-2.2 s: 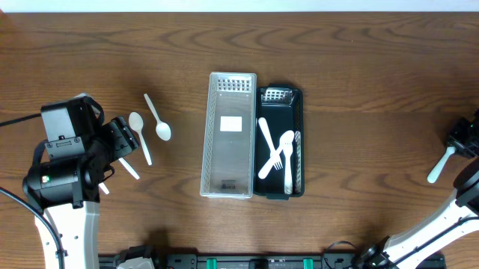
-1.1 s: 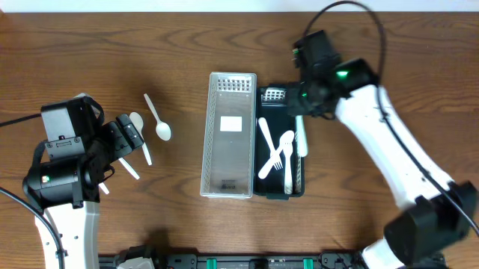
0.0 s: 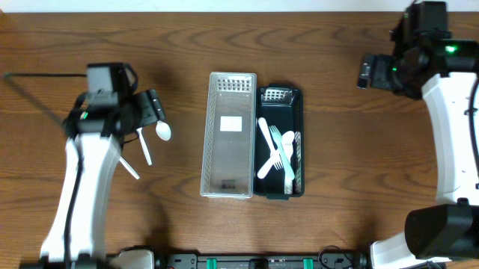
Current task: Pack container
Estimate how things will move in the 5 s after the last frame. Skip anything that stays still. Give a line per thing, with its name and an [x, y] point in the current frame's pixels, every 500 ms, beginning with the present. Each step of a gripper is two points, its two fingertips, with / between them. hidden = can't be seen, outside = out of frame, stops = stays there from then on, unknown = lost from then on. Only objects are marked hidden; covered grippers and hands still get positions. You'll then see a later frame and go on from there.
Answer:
white plastic spoon: [158, 118] [158, 118] [158, 118] [158, 118] [158, 118] [157, 119] [163, 113] [196, 125] [235, 141] [239, 140] [239, 140]
robot's left gripper: [126, 114]/[157, 103] [152, 126]/[178, 115] [154, 122]/[179, 111] [146, 129]/[172, 119] [151, 120]/[163, 115] [156, 119]/[158, 118] [159, 112]/[160, 112] [229, 114]/[230, 114] [227, 129]/[247, 133] [168, 101]/[209, 98] [121, 117]/[153, 99]
robot's right gripper: [361, 77]/[402, 85] [371, 81]/[411, 91] [371, 86]/[410, 95] stops

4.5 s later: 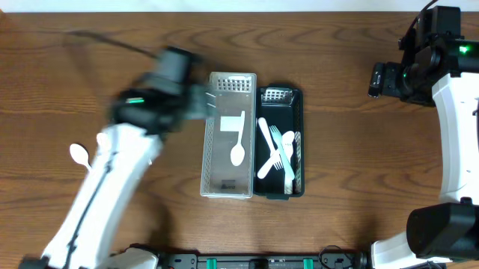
white plastic spoon: hidden [140, 137] [141, 137] [143, 137] [145, 137] [166, 125] [190, 126] [219, 146] stops
robot's left gripper: [168, 101]/[209, 98] [121, 117]/[153, 99] [124, 133]/[152, 115] [132, 139]/[155, 124] [143, 135]/[144, 134] [147, 134]/[148, 134] [208, 112]/[209, 112] [217, 123]/[232, 125] [105, 122]/[141, 103] [106, 167]/[131, 141] [114, 168]/[136, 144]
robot's right gripper: [372, 87]/[409, 95] [371, 90]/[409, 97] [371, 91]/[409, 98] [372, 91]/[409, 98] [373, 91]/[411, 98] [375, 91]/[414, 98] [376, 91]/[415, 98] [376, 91]/[415, 98] [376, 93]/[416, 100] [377, 96]/[416, 102] [376, 101]/[416, 107]

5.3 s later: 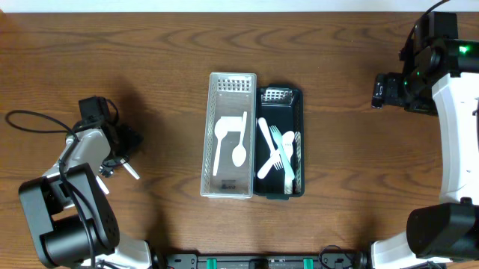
white plastic spoon: [117, 155] [117, 155] [121, 155] [127, 141] [204, 124] [228, 150] stops
robot's left gripper: [112, 164]/[133, 141] [115, 157]/[124, 148] [120, 153]/[120, 152] [125, 137]/[126, 137] [203, 112]/[204, 112] [222, 140]/[234, 141] [169, 93]/[196, 93] [73, 155]/[94, 131] [77, 174]/[95, 153] [85, 172]/[104, 153] [94, 165]/[100, 159]
robot's right gripper: [376, 101]/[416, 107] [376, 101]/[416, 107] [378, 101]/[417, 107] [378, 98]/[418, 104] stops

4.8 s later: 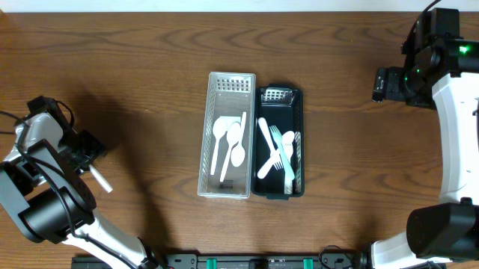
white plastic spoon: [91, 167] [96, 164] [110, 147] [183, 111] [221, 121] [226, 128] stops
robot's left gripper: [89, 169]/[103, 155] [96, 163]/[98, 162] [105, 156]/[105, 155] [188, 91]/[189, 91] [226, 116]/[227, 116] [206, 110]/[235, 117] [160, 42]/[201, 41] [120, 25]/[162, 26] [113, 54]/[159, 56] [126, 111]/[171, 116] [106, 117]/[155, 116]
robot's right gripper: [378, 93]/[418, 99] [378, 95]/[418, 102] [378, 96]/[419, 102] [378, 97]/[419, 103] [378, 98]/[419, 104] [378, 98]/[419, 103] [351, 40]/[392, 43] [338, 14]/[378, 15] [386, 53]/[427, 62] [376, 126]/[420, 133] [366, 161]/[408, 167]

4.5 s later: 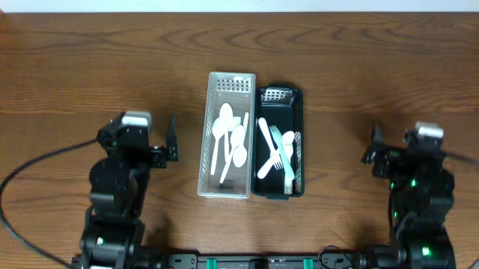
robot's left gripper: [126, 111]/[171, 116] [106, 117]/[155, 116] [111, 130]/[158, 129] [123, 169]/[165, 169] [125, 185]/[165, 186] [125, 185]/[165, 186] [125, 185]/[165, 186] [123, 188]/[164, 189] [110, 189]/[154, 186] [111, 148]/[155, 144] [129, 151]/[169, 152]
robot's right gripper: [376, 126]/[420, 133] [366, 161]/[408, 167] [363, 178]/[404, 184] [366, 178]/[408, 184] [372, 144]/[417, 148] [357, 148]/[398, 151] stops

